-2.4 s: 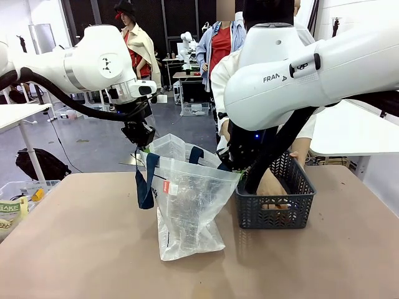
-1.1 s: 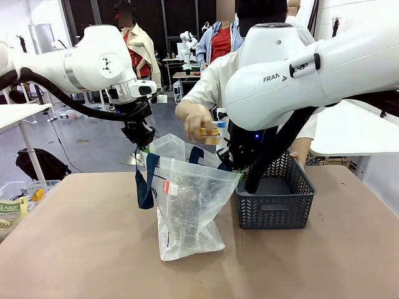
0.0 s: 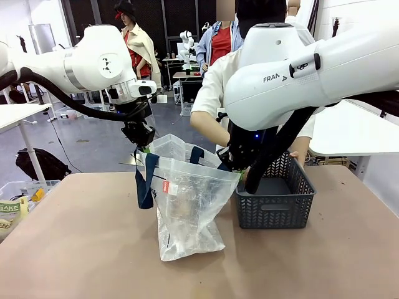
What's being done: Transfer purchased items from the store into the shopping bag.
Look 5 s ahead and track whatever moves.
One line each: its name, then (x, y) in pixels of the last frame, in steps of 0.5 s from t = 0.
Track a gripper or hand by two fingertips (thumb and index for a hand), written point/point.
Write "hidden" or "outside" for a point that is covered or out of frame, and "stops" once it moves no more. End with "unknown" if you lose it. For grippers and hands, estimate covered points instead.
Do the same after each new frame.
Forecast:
translucent shopping bag with blue handles: (188, 197) (188, 197) (188, 197) (188, 197) (188, 197) (188, 197) (188, 197) (186, 199) (184, 201) (181, 202) (174, 204)
dark gray plastic basket: (274, 192) (274, 192) (274, 192) (273, 192) (272, 192) (272, 192) (272, 192) (272, 191) (273, 184) (280, 169) (297, 148)
hand on the left: (253, 181)/(244, 188) (252, 190)/(243, 196) (267, 192)/(261, 199) (272, 183)/(266, 189) (251, 156)/(244, 162) (236, 148)/(229, 155) (236, 159)/(231, 168) (236, 169)/(231, 181) (236, 169)/(235, 184) (244, 157)/(246, 168) (264, 129)/(269, 138)
hand on the right: (291, 154)/(302, 171) (291, 154)/(302, 171) (291, 154)/(302, 171) (290, 154)/(301, 171) (290, 154)/(301, 171) (290, 154)/(301, 170) (290, 154)/(301, 170) (289, 154)/(298, 166) (284, 148)/(292, 153) (280, 143)/(288, 145) outside
robot's left gripper: (147, 156)/(147, 156) (147, 156)/(147, 156) (147, 156)/(147, 156) (147, 156)/(147, 156) (147, 156)/(147, 156) (147, 156)/(147, 156) (147, 156)/(147, 156) (152, 157)/(152, 157) (164, 155)/(164, 155) (171, 155)/(170, 155) (177, 151)/(177, 151)
robot's right gripper: (237, 179)/(236, 179) (237, 179)/(236, 179) (237, 179)/(236, 179) (237, 179)/(236, 179) (237, 179)/(236, 179) (237, 179)/(236, 179) (237, 179)/(236, 179) (232, 178)/(232, 178) (221, 174)/(221, 174) (206, 169)/(206, 169) (183, 173)/(183, 173)

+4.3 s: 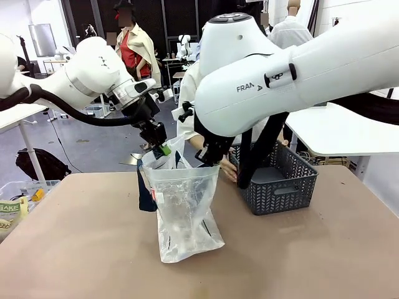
translucent shopping bag with blue handles: (183, 202) (176, 203) (170, 204) (169, 202) (168, 201) stops
dark gray plastic basket: (274, 178) (291, 156) (308, 134) (323, 119) (337, 120) (348, 121) (352, 121) stops
hand on the left: (236, 168)/(238, 179) (256, 140)/(260, 150) (278, 117)/(285, 125) (300, 116)/(312, 123) (323, 120)/(337, 127) (339, 123)/(354, 128) (345, 123)/(359, 128) (344, 124)/(357, 130) (343, 125)/(354, 131) stops
hand on the right: (280, 143)/(288, 145) outside outside (299, 98)/(307, 98) (306, 100)/(315, 100) outside outside outside outside outside outside
robot's left gripper: (168, 155)/(168, 155) (175, 154)/(175, 154) (178, 150)/(178, 150) (180, 150)/(179, 150) (182, 149)/(177, 153) (182, 146)/(176, 153) (184, 144)/(178, 152) (189, 148)/(178, 153) (187, 153)/(181, 155) (184, 156)/(183, 156) (184, 156)/(184, 156)
robot's right gripper: (214, 170)/(213, 171) (191, 169)/(191, 170) (179, 173)/(179, 173) (174, 172)/(174, 172) (174, 172)/(174, 172) (173, 172)/(173, 172) (170, 172)/(170, 172) (167, 171)/(167, 171) (167, 171)/(167, 171) (167, 170)/(167, 171) (172, 155)/(165, 168)

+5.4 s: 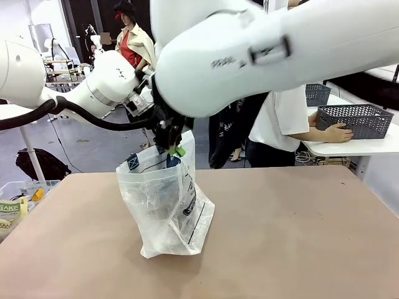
translucent shopping bag with blue handles: (166, 200) (166, 200) (167, 200) (166, 199) (174, 198) (122, 174) (57, 174) (59, 183) (60, 186) stops
dark gray plastic basket: (313, 95) (313, 95) (313, 95) (317, 96) (326, 101) (334, 109) stops
hand on the right: (315, 114)/(322, 115) outside outside outside outside outside outside (310, 121)/(315, 127) stops
robot's left gripper: (183, 156)/(183, 156) (184, 156)/(184, 156) (185, 156)/(184, 156) (184, 156)/(184, 156) (175, 149)/(175, 149) (119, 124)/(118, 124) (62, 121)/(61, 121) (55, 134)/(54, 134) (59, 123)/(48, 126) (89, 99)/(65, 103) (153, 124)/(125, 121)
robot's right gripper: (187, 131)/(170, 152) (253, 89)/(224, 104) (350, 121)/(317, 122) (380, 162)/(345, 154) stops

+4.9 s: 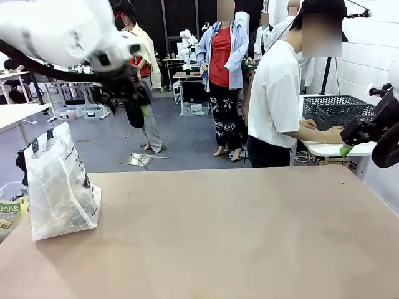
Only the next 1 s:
robot's left gripper: (144, 115)/(115, 114) (178, 156)/(153, 148) (183, 161)/(159, 152)

